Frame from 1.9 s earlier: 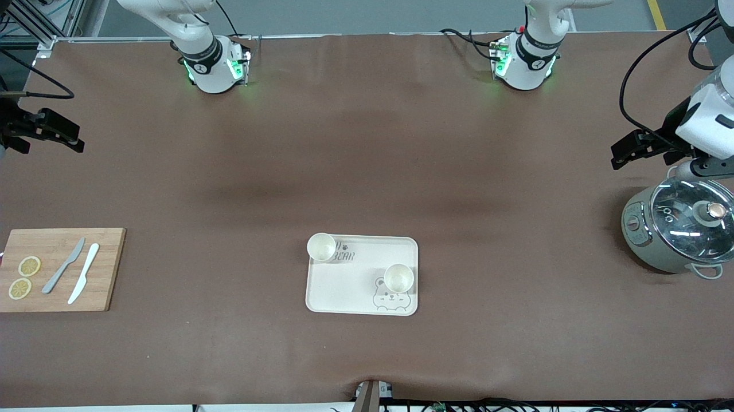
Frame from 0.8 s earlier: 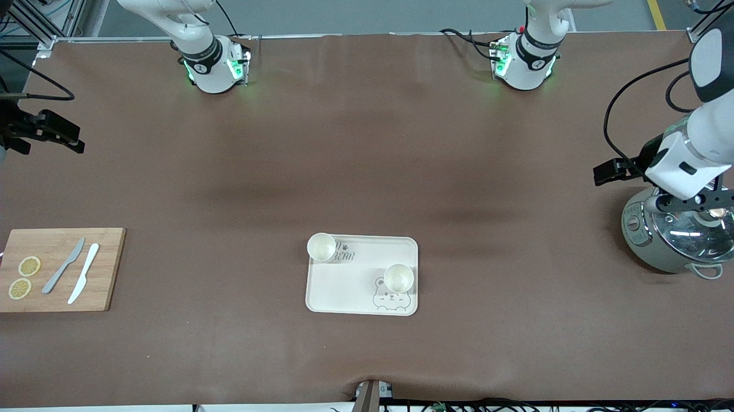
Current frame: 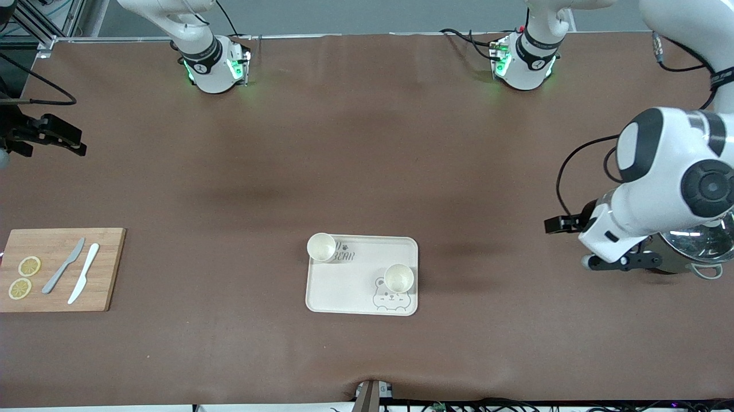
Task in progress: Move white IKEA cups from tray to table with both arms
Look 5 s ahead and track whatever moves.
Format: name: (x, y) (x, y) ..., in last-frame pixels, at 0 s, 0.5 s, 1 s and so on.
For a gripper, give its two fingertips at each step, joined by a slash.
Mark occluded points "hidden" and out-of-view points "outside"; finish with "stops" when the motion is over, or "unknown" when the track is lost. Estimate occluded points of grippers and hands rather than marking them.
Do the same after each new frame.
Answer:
white cup: (398, 278) (398, 278) (398, 278) (398, 278) (399, 278) (402, 275) (406, 275) (418, 273) (445, 265) (471, 257) (497, 245)
robot's left gripper: (549, 231)/(588, 228) (472, 257)/(508, 248) (429, 269)/(461, 259) (409, 276)/(435, 267) (404, 274)/(420, 268) (411, 273)/(412, 273) (412, 278)/(413, 278) (424, 269)/(425, 269) (449, 265)/(451, 264) (482, 257)/(483, 256) (510, 242)/(511, 241)
robot's right gripper: (34, 152)/(83, 151) (36, 160)/(85, 159) (51, 187)/(95, 187) (73, 200)/(114, 200) (92, 201)/(131, 200) (134, 199)/(169, 203) (170, 210)/(205, 215) (228, 219)/(262, 225) (266, 226)/(298, 232) (290, 229)/(319, 237) (292, 241)/(320, 252)

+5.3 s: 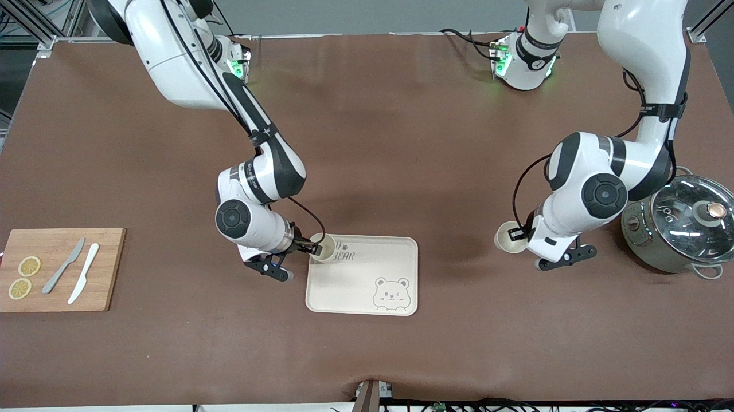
white cup: (510, 237) (525, 229) (528, 228) stops
white cup: (321, 247) (320, 246) (274, 238) (229, 229) (185, 221) (176, 219) (168, 218) (159, 216) stops
robot's left gripper: (521, 235)/(522, 235) (536, 228)/(537, 228) (538, 227)/(548, 225) (539, 233)/(570, 229) (566, 233)/(604, 228) (593, 213)/(635, 206) (598, 190)/(642, 184) (597, 192)/(643, 186) (609, 194)/(655, 187) (619, 163)/(667, 155) (619, 156)/(665, 148)
robot's right gripper: (297, 242)/(318, 250) (308, 240)/(313, 241) (303, 222)/(304, 222) (232, 228)/(233, 228) (169, 221)/(170, 221) (138, 221)/(138, 221) (144, 218)/(145, 218) (130, 218)/(150, 215) (90, 243)/(124, 238) (61, 255)/(100, 249) (40, 212)/(86, 202)

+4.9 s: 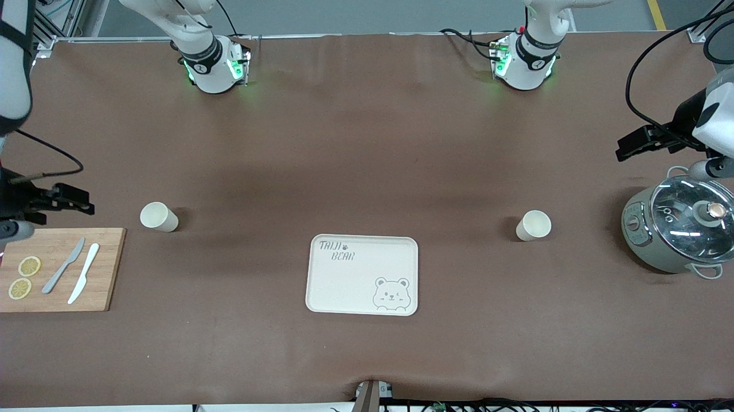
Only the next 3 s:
robot's right gripper: (47, 220)/(91, 211) (46, 166)/(92, 162) (61, 150)/(107, 141) (59, 146)/(105, 140) (58, 141)/(105, 138) stops

